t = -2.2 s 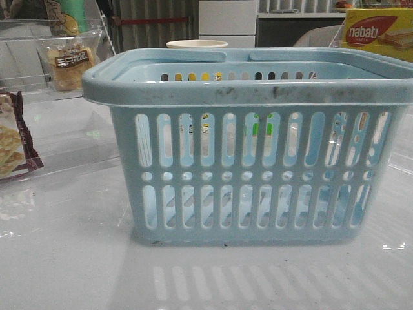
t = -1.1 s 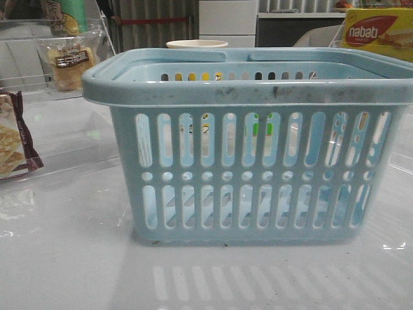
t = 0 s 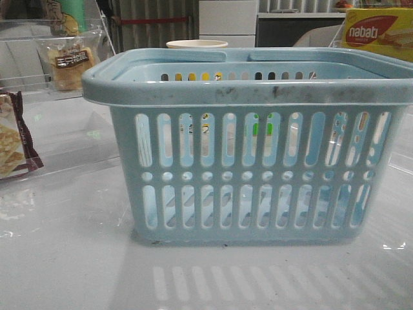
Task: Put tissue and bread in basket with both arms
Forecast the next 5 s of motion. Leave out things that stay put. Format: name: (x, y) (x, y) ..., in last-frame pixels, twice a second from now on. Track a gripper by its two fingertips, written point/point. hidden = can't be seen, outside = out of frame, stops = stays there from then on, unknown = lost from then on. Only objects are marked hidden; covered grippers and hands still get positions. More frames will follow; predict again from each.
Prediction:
black tissue pack: hidden hidden hidden hidden hidden hidden hidden hidden (278, 70) (313, 184) (319, 200)
right gripper: outside outside outside outside outside outside outside outside (270, 73)/(300, 68) (267, 57)/(312, 52) outside

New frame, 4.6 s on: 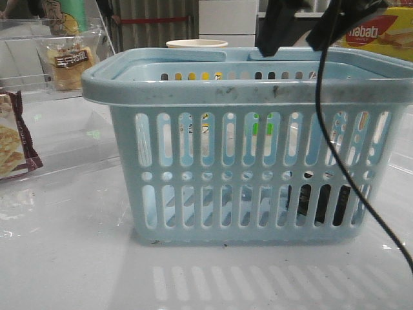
bread in clear wrapper: (71, 62) (71, 62) (71, 62) (71, 62) (71, 62) (71, 62) (72, 63) (70, 64) (51, 25) hidden (231, 34)
left gripper: outside outside outside outside outside (36, 34)/(0, 34) (58, 46)/(21, 47) (53, 53)/(34, 55) outside outside outside

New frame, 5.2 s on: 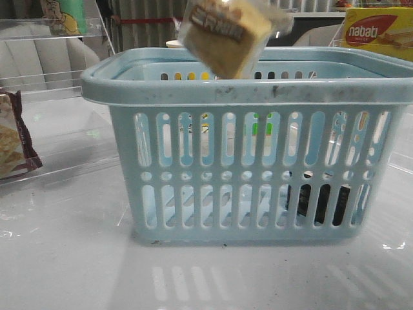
bread in clear wrapper: (231, 34) (197, 149) stops

